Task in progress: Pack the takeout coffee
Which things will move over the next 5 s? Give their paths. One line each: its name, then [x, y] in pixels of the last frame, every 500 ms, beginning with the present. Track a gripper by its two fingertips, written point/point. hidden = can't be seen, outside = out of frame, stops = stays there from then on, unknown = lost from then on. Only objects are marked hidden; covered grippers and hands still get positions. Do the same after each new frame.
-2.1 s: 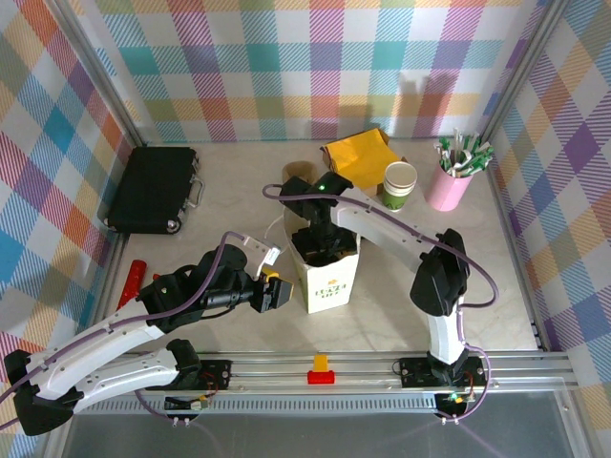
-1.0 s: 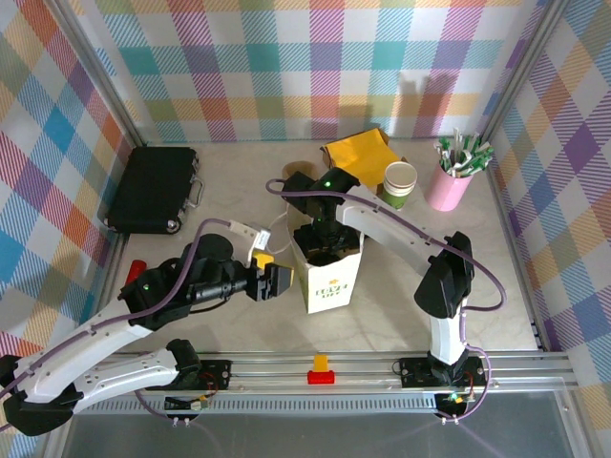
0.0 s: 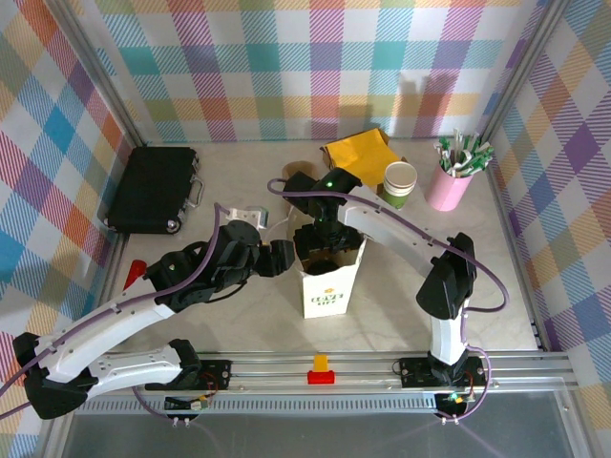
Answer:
robot's left gripper: [267, 246]/[290, 247] [264, 248]/[288, 249] [265, 248]/[288, 249] [265, 242]/[288, 243] [262, 235]/[285, 237] [245, 230]/[270, 233] [239, 217]/[267, 220] [242, 212]/[271, 218] [243, 212]/[272, 218] stops
robot's right gripper: [309, 257]/[344, 250] [305, 249]/[341, 242] [305, 241]/[342, 235] [305, 230]/[342, 224] [337, 196]/[378, 190] [410, 166]/[446, 179] [432, 152]/[467, 167] [437, 146]/[465, 155] [441, 146]/[465, 152] [443, 151]/[460, 155] [449, 153]/[460, 156]

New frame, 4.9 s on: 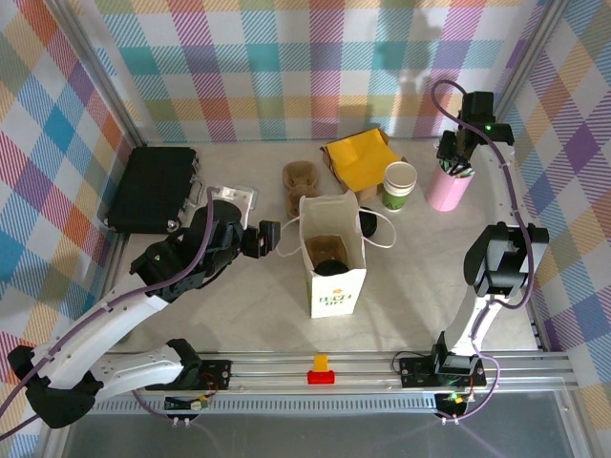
white wrapped straw: hidden [454, 159] [459, 157] [453, 162] [412, 178] [376, 212] [358, 247] [348, 262] [344, 261] [339, 261] [336, 260]
robot's left gripper: [246, 216]/[274, 222] [245, 216]/[273, 223] [241, 217]/[268, 223] [236, 219]/[263, 225] [232, 224]/[257, 228] [227, 228]/[251, 232] [226, 232]/[249, 235] stops
robot's right gripper: [447, 153]/[460, 156] [458, 149]/[459, 150] [475, 136]/[476, 136] [487, 133]/[488, 133] [447, 168]/[448, 168] [416, 210]/[416, 210] [398, 235]/[398, 235] [363, 250]/[364, 249] [355, 218]/[356, 218] [334, 203]/[348, 200] [356, 162]/[371, 161]

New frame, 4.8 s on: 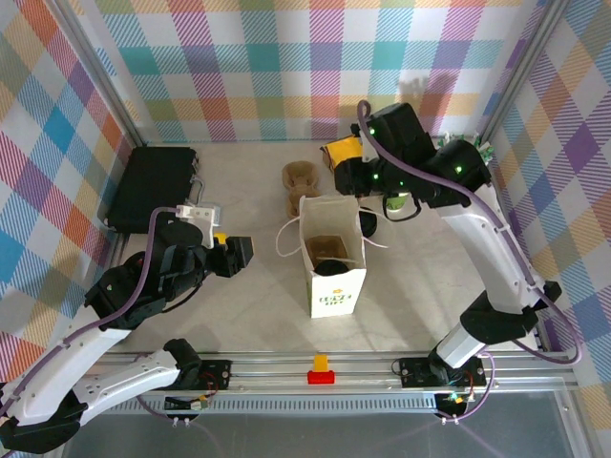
robot's right gripper: [341, 177]/[356, 176] [363, 146]/[380, 147] [351, 147]/[368, 148] [347, 155]/[363, 156] [348, 163]/[364, 165] [353, 162]/[367, 165] [354, 166]/[367, 169] [351, 170]/[366, 173] [350, 174]/[361, 177] [354, 174]/[357, 175] [356, 151]/[357, 151]

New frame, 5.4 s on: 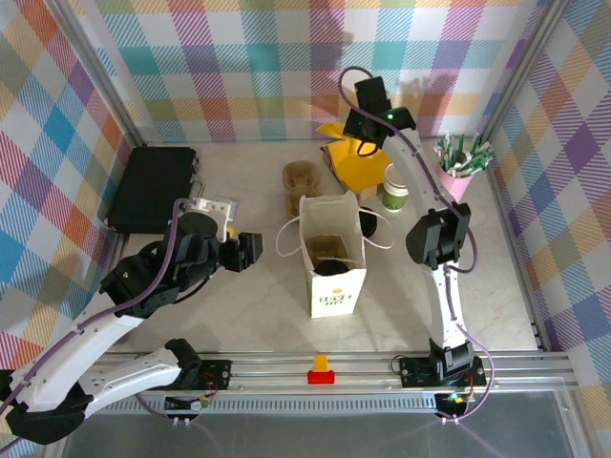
yellow napkin: [351, 141] [346, 139] [339, 153] [326, 220] [317, 232] [318, 241] [323, 241] [325, 235] stops
robot's right gripper: [359, 128]/[359, 128] [370, 90]/[370, 91] [361, 134]/[362, 135] [339, 200]/[340, 201] [324, 212]/[325, 212] [335, 228]/[336, 228] [339, 240]/[340, 240] [328, 218]/[343, 217] [312, 212]/[322, 212] [318, 217]/[319, 217] [318, 222]/[324, 222]

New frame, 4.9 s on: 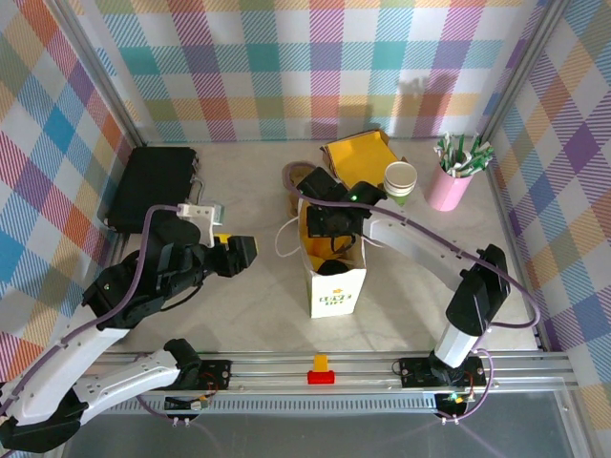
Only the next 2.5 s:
robot's left gripper: [231, 237]/[253, 239] [217, 230]/[244, 231] [172, 220]/[214, 212] [156, 248]/[191, 234] [174, 243]/[207, 233] [188, 235]/[221, 230]
robot's right gripper: [320, 226]/[323, 226] [346, 187]/[361, 187] [423, 213]/[451, 222] [421, 240]/[455, 250] [410, 225]/[444, 229] [401, 225]/[433, 224]

